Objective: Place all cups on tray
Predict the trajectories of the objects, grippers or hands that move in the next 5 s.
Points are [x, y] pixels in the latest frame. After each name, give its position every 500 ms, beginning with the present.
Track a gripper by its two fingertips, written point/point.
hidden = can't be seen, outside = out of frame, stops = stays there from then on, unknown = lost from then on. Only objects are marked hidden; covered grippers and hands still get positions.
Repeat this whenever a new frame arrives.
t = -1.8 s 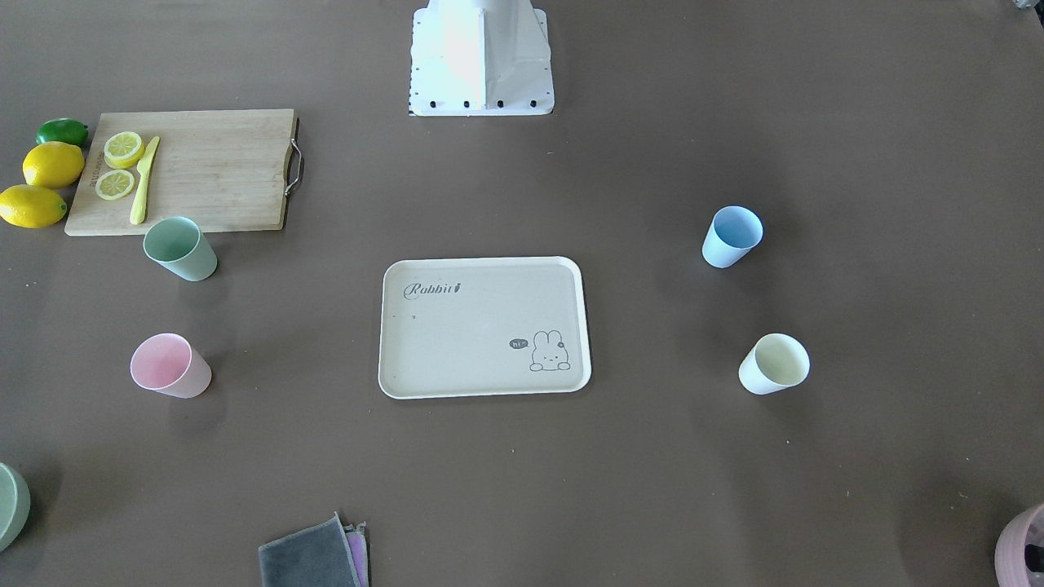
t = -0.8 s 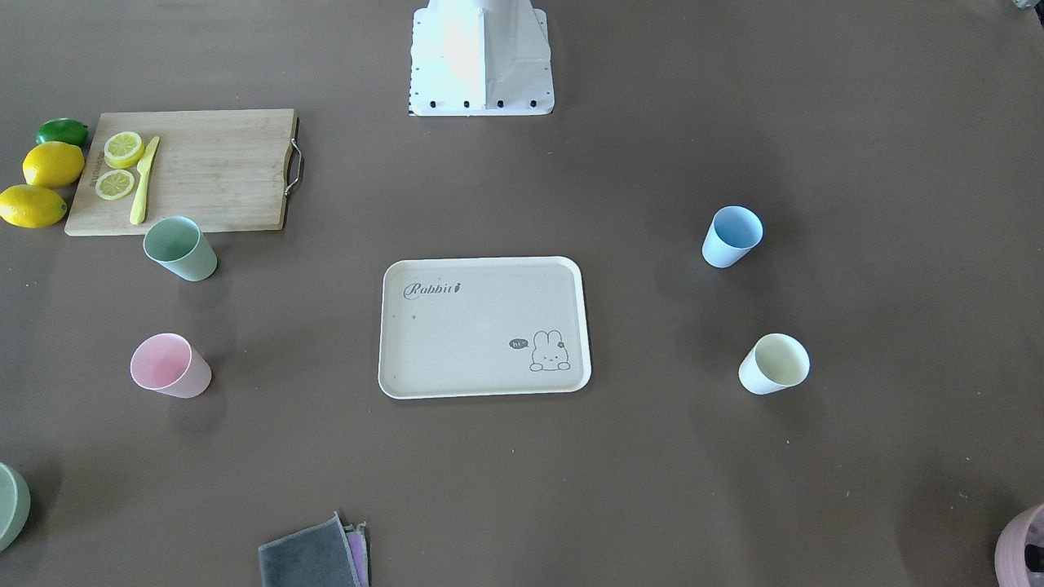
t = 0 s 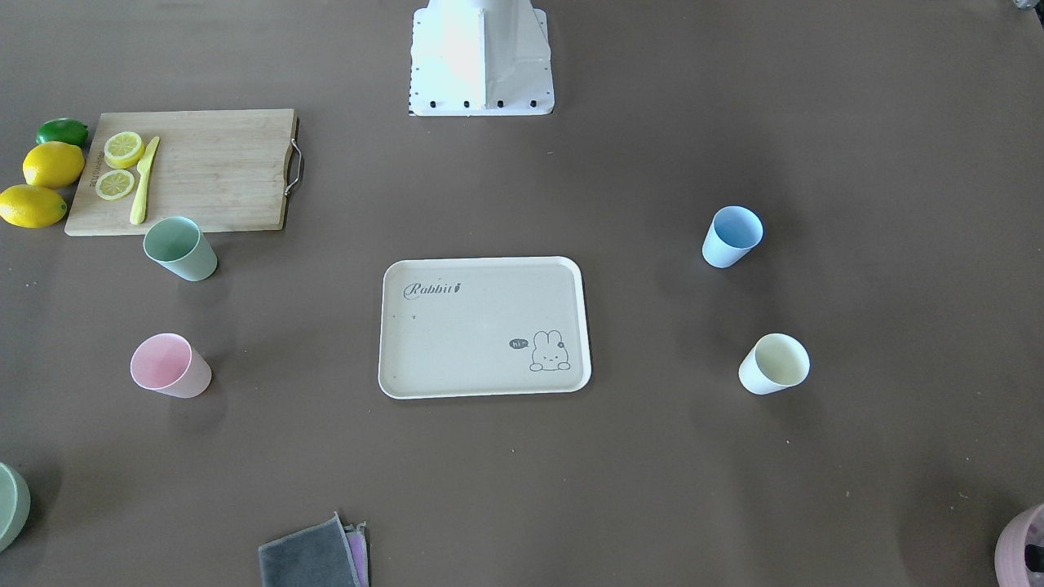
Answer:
green cup: [179, 248] [179, 248] [179, 248] [179, 248] [179, 248] [179, 248] [179, 248] [179, 248] [179, 248] [187, 238] [198, 230]
robot's left gripper: outside outside outside outside outside [1021, 273]/[964, 276] [969, 264]/[914, 266] [957, 262]/[903, 264] [911, 255]/[858, 255] [904, 253]/[850, 253] [898, 253]/[844, 253]
robot's right gripper: outside outside outside outside outside [54, 268]/outside [136, 243]/[74, 249] [168, 241]/[107, 245] [176, 241]/[119, 244] [174, 245]/[154, 247] [174, 229]/[173, 230]

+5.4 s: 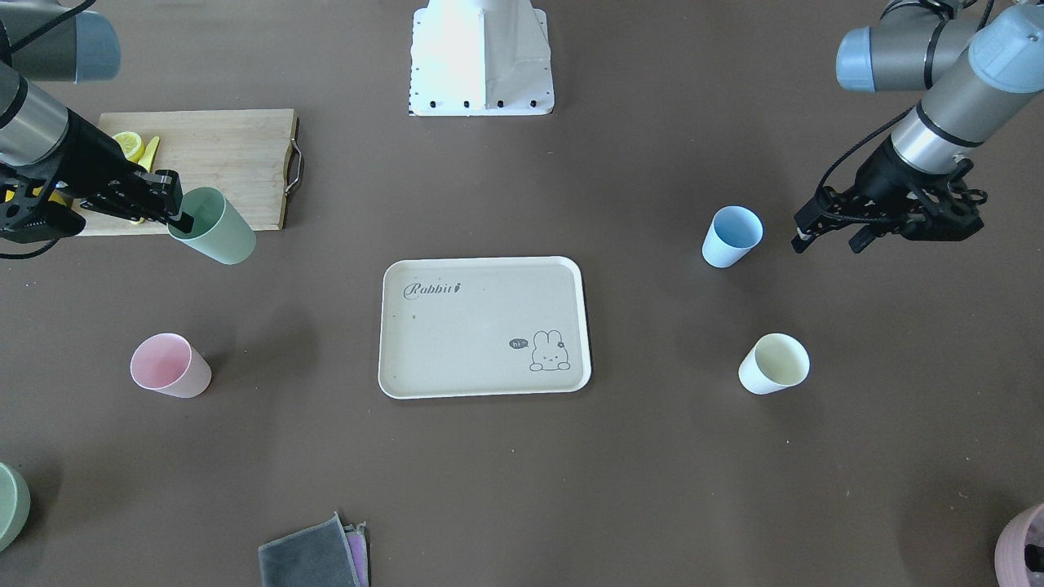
green cup: [212, 225] [262, 227] [312, 229] [346, 233] [375, 239] [398, 261] [422, 283] stops
blue cup: [732, 236] [732, 236] [732, 236] [721, 238] [704, 240] [668, 245] [632, 249] [596, 259] [561, 270] [553, 272] [546, 274]
robot's left gripper: [849, 252]/[796, 250] [803, 243]/[751, 239] [785, 239]/[736, 234] [745, 246]/[732, 245] [716, 249]/[715, 249] [669, 253]/[667, 253] [649, 251]/[647, 251] [612, 254]/[610, 254] [576, 268]/[574, 268] [561, 274]/[559, 274] [552, 272]/[545, 273]
robot's right gripper: [191, 228]/[189, 228] [233, 229]/[231, 229] [294, 230]/[292, 230] [320, 236]/[318, 236] [356, 239]/[354, 240] [391, 259]/[389, 259] [405, 282]/[402, 282] [421, 279]/[377, 280] [328, 295]/[259, 295] [188, 325]/[114, 327] [136, 344]/[62, 344]

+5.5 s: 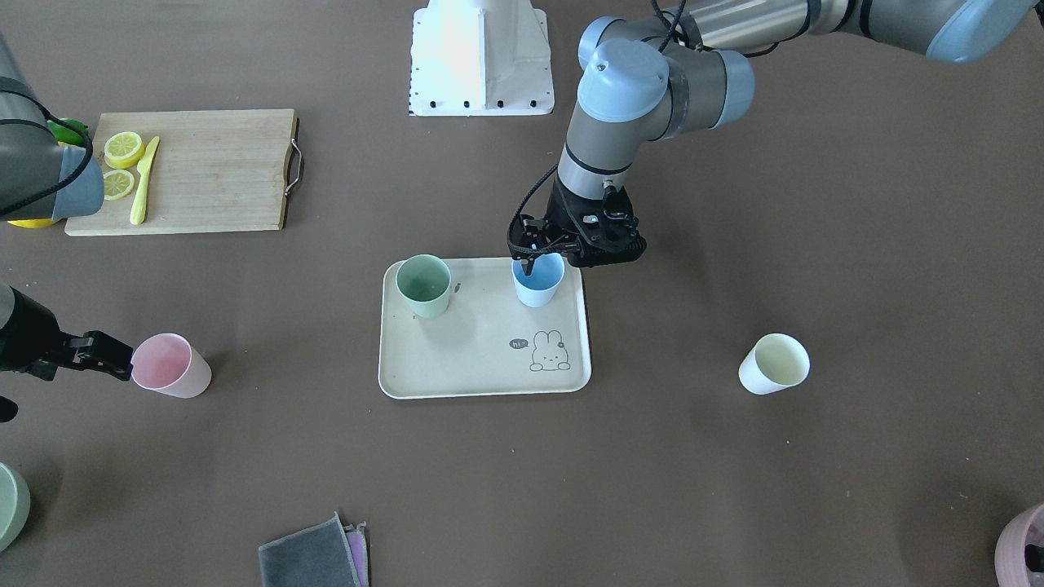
pink cup: [170, 365] [170, 365] [175, 358] [181, 350] [230, 341] [294, 332] [343, 325] [369, 325] [382, 330] [396, 334] [407, 339]
cream cup: [773, 364] [773, 364] [773, 364] [773, 364] [773, 364] [773, 364] [773, 364] [764, 366] [748, 369] [733, 373] [678, 361]
robot's left gripper: [580, 264]/[522, 270] [600, 268]/[540, 273] [630, 261]/[565, 265] [709, 271]/[640, 272] [806, 300]/[734, 295] [840, 355]/[773, 346] [849, 380]/[786, 371] [839, 378]/[778, 370] [811, 375]/[772, 370] [760, 381]/[758, 381] [708, 378]/[706, 378]
robot's right gripper: [128, 373]/[58, 373] [148, 367]/[81, 368] [167, 360]/[111, 362] [166, 357]/[164, 357] [190, 348]/[188, 348] [289, 333]/[287, 333] [337, 324]/[335, 324] [348, 327]/[346, 327] [362, 336]/[359, 336] [377, 335]/[375, 335] [393, 340]/[391, 340]

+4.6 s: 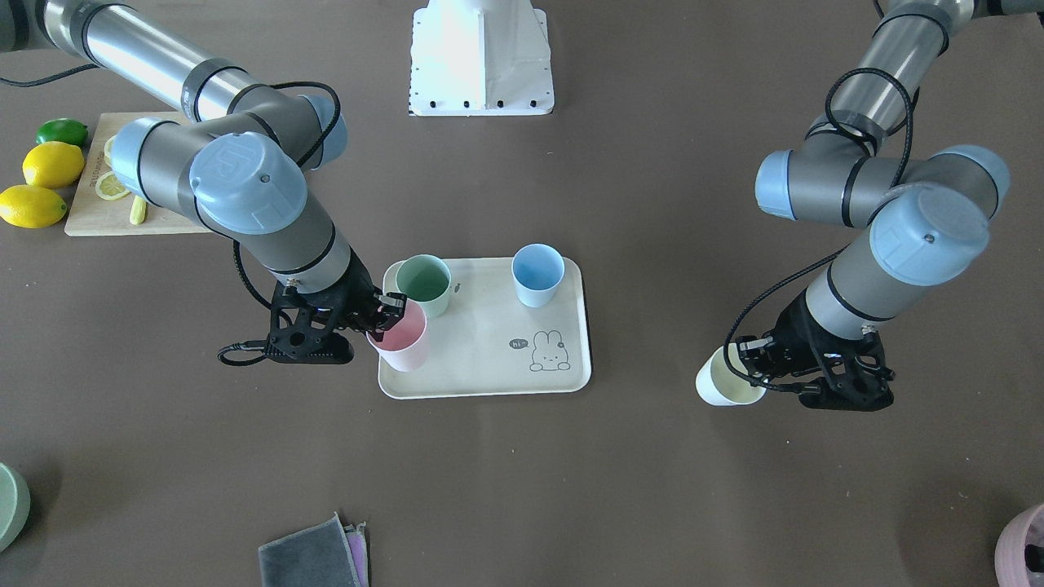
pink cup: [398, 334] [408, 340] [419, 346] stops
cream cup: [731, 373] [669, 359] [608, 345] [570, 334] [555, 327] [541, 320] stops
robot's left gripper: [753, 382]/[751, 382] [698, 375]/[697, 375] [626, 352]/[624, 352] [578, 331]/[576, 331] [553, 319]/[551, 319] [580, 328]/[543, 330] [724, 362]/[654, 359] [949, 354]/[870, 346] outside/[1024, 304] outside outside
robot's right gripper: [380, 336]/[378, 336] [395, 340]/[393, 340] [411, 342]/[401, 342] [408, 361]/[347, 359] [329, 383]/[262, 384] [271, 395]/[201, 399] [167, 392]/[96, 394] [59, 374]/outside outside outside outside

